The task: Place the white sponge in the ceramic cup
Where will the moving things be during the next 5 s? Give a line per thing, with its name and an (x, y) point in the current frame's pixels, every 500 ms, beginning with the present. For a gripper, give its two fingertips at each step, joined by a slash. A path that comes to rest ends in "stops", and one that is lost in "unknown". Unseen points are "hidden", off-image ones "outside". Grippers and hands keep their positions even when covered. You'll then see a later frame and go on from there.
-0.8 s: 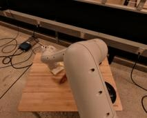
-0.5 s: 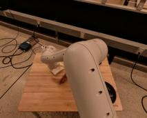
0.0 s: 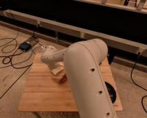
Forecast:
robot's right gripper: (50, 74)/(63, 67) (50, 74)/(63, 67) (50, 74)/(63, 67) (50, 74)/(63, 67) (51, 74)/(63, 67) (51, 71)/(64, 66) (51, 69)/(63, 65) (52, 67)/(64, 65) (52, 69)/(64, 66) (55, 69)/(62, 68) (59, 68)/(60, 68)

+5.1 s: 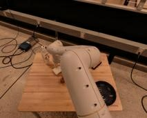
white sponge: (58, 70) (59, 68) (61, 63) (65, 59) (70, 58) (75, 57) (78, 57) (80, 57) (81, 58) (80, 59) (80, 60)
robot's right gripper: (59, 68)/(60, 67) (60, 66)/(61, 66) (62, 60)/(63, 60) (66, 56)/(67, 55) (72, 54)/(73, 53) (78, 53)/(79, 53) (81, 53)/(82, 53) (82, 53)/(83, 53) (81, 54)/(87, 54) (77, 55)/(90, 53) (76, 55)/(90, 52)

